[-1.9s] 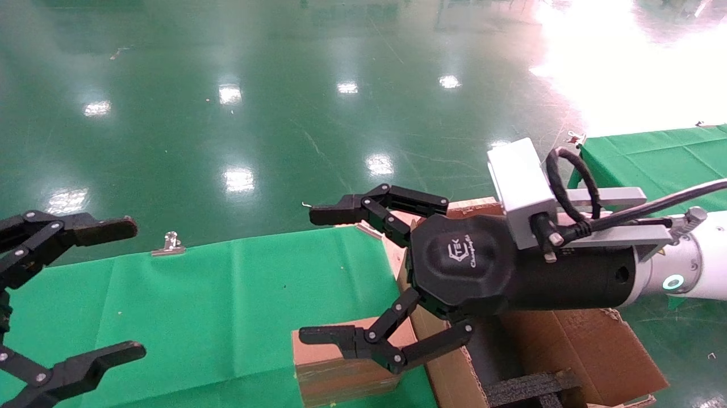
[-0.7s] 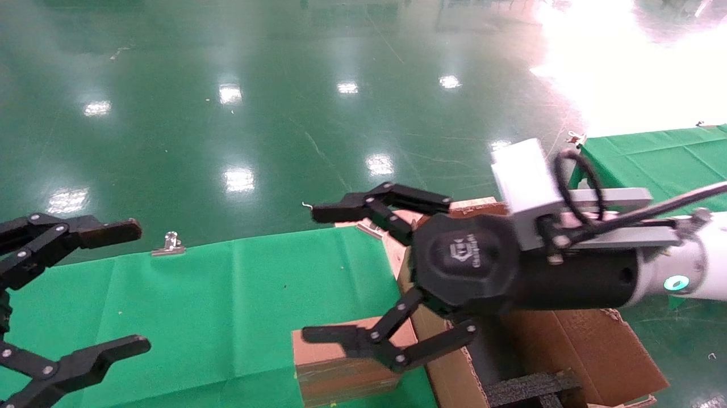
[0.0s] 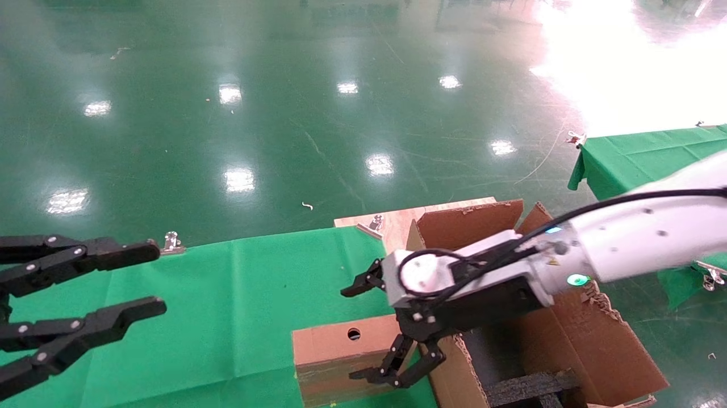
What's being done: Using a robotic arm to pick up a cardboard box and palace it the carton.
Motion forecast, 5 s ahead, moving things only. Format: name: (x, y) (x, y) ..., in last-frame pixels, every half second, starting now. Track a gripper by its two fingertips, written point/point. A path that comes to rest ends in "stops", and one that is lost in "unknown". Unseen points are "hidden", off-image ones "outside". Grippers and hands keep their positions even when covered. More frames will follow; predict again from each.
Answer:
small brown cardboard box: (353, 362) (353, 362) (353, 362) (353, 362) (351, 367) (345, 309) (385, 246) (466, 210) (565, 229) (593, 266) (602, 295)
robot's left gripper: (48, 365)/(43, 297) (56, 338)/(54, 316) (56, 332)/(55, 322) (54, 348)/(50, 308) (40, 380)/(34, 289) (27, 400)/(20, 280) stops
robot's right gripper: (338, 378)/(330, 311) (346, 384)/(331, 326) (353, 386)/(335, 331) (351, 384)/(334, 334) (345, 377)/(334, 344) (336, 319)/(331, 299) (353, 222)/(347, 201) (449, 202)/(445, 183) (543, 224)/(543, 207) (562, 244)/(570, 234) (580, 270)/(591, 265)

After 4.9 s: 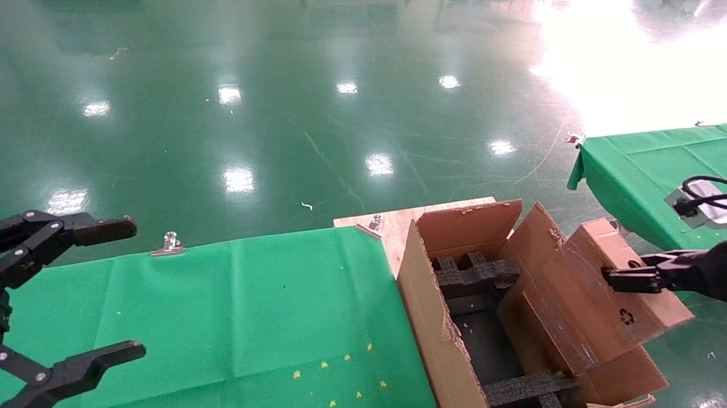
small brown cardboard box: (605, 296) (590, 292) (580, 295) (576, 305) (562, 312) (557, 314) (552, 319) (547, 325) (544, 328) stops
robot's right gripper: (578, 268)/(589, 262) (576, 268)/(588, 264) (568, 271)/(579, 266) (563, 282)/(574, 277) (548, 289)/(558, 285) (542, 296)/(551, 292) (534, 306)/(543, 302) (526, 323)/(534, 319) (518, 330)/(526, 327) (517, 329)/(526, 325) (515, 324)/(534, 316)

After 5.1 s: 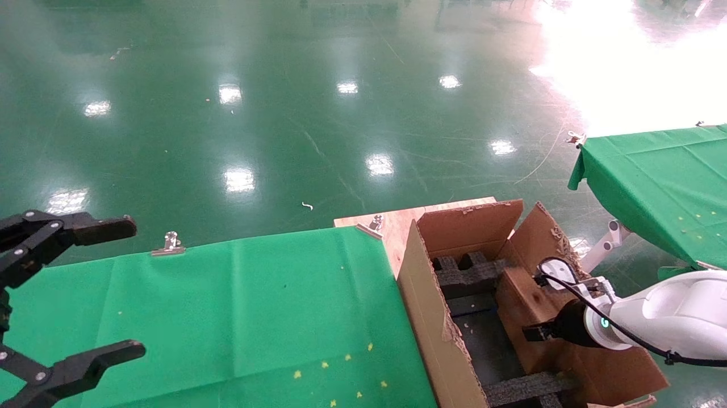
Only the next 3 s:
small brown cardboard box: (536, 323) (528, 328) (523, 331) stops
robot's right gripper: (514, 323)/(536, 313) (491, 289)/(523, 276) (426, 214)/(460, 201) (410, 196)/(445, 184) (387, 224)/(419, 208) (346, 259)/(374, 234) (304, 290)/(326, 245)

